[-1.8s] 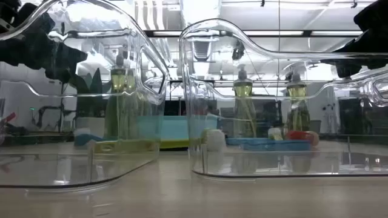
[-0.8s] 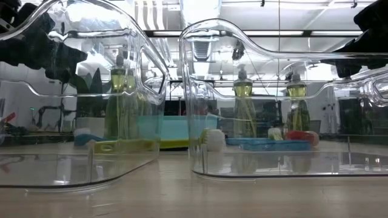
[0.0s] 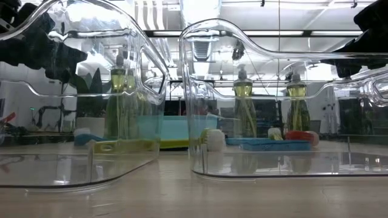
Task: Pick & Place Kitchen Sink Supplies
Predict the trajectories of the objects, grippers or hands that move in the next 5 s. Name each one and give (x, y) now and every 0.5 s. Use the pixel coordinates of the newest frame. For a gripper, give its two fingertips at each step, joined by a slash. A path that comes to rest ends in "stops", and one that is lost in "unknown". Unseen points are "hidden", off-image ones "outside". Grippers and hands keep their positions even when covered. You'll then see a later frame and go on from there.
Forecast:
red dish brush: (301, 138) (301, 138) (301, 138) (301, 138) (301, 138) (301, 138) (301, 138) (301, 138) (301, 138) (305, 139) (314, 139)
robot's right gripper: (304, 59)/(304, 59) (304, 58)/(304, 58) (301, 59)/(301, 59) (298, 53)/(298, 53) (293, 41)/(295, 58) (279, 32)/(284, 51) (283, 79)/(302, 88) (283, 100)/(302, 105) (283, 120)/(303, 122) (288, 133)/(306, 134) (295, 135)/(300, 135)

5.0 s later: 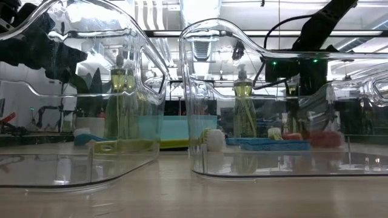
red dish brush: (314, 139) (318, 136) (317, 115) (306, 88) (261, 63) (205, 66) (188, 84) (187, 94) (186, 105) (186, 114) (188, 121)
small green dish brush: (276, 134) (269, 134) stops
robot's right gripper: (295, 135)/(300, 135) (295, 132)/(299, 132) (299, 116)/(302, 116) (285, 89)/(288, 90) (234, 62)/(236, 64) (183, 71)/(186, 73) (177, 98)/(180, 99) (184, 108)/(186, 109) (183, 109)/(186, 110) (183, 114)/(186, 115) (183, 115)/(186, 117)

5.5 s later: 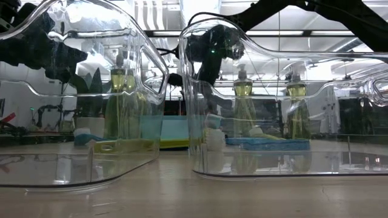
small green dish brush: (266, 134) (266, 134) (266, 134) (266, 134) (266, 134) (266, 134) (266, 134) (262, 125) (245, 103) (210, 77) (187, 82)
robot's right gripper: (180, 113)/(186, 116) (179, 98)/(185, 100) (213, 72)/(225, 76) (251, 84)/(267, 85) (260, 113)/(276, 114) (262, 134)/(276, 133) (264, 138)/(273, 137) (266, 133)/(271, 132) (245, 100)/(250, 101) (195, 63)/(200, 67) (177, 86)/(182, 88)

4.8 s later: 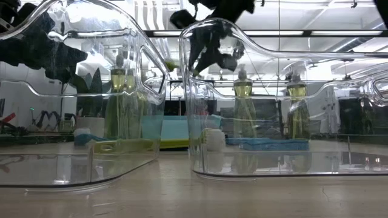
small green dish brush: (187, 71) (188, 98) (190, 117) (193, 121) hidden hidden hidden hidden hidden hidden hidden
robot's right gripper: (177, 73)/(181, 76) (179, 103)/(184, 105) (191, 115)/(195, 116) (194, 118)/(199, 119) (194, 120)/(200, 121) (193, 120)/(200, 121) (186, 110)/(195, 112) (180, 96)/(184, 99) (178, 86)/(177, 90) (166, 96)/(165, 101) (168, 118)/(168, 122)

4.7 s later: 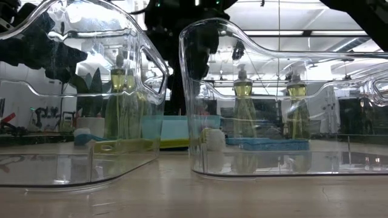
large yellow-green brush with white bristles: (162, 144) (162, 144) (162, 144) (162, 144) (162, 144) (162, 144) (165, 143) (171, 138) (187, 117) (192, 95) (188, 86)
robot's right gripper: (166, 106)/(166, 111) (170, 125)/(170, 129) (169, 129)/(168, 132) (171, 134)/(170, 136) (168, 130)/(170, 135) (172, 137)/(175, 139) (176, 138)/(177, 139) (177, 132)/(177, 132) (188, 110)/(188, 110) (182, 75)/(183, 76) (185, 83)/(186, 83)

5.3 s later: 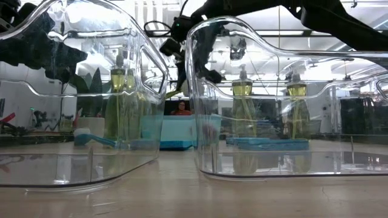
large yellow-green brush with white bristles: (179, 93) (188, 122) hidden hidden hidden hidden hidden hidden hidden hidden hidden
robot's left gripper: (81, 61)/(81, 61) (81, 61)/(81, 61) (81, 61)/(81, 61) (81, 61)/(81, 61) (89, 39)/(89, 38) (91, 22)/(91, 21) (93, 26)/(89, 15) outside (80, 9)/outside (87, 53)/(79, 44) (100, 77)/(86, 77)
robot's right gripper: (175, 89)/(175, 89) (187, 115)/(187, 115) (186, 116)/(190, 117) (175, 94)/(184, 98) (165, 69)/(171, 73) (167, 57)/(172, 60) (167, 56)/(170, 59) (167, 48)/(170, 50) (170, 32)/(172, 34) (171, 14)/(173, 17) outside

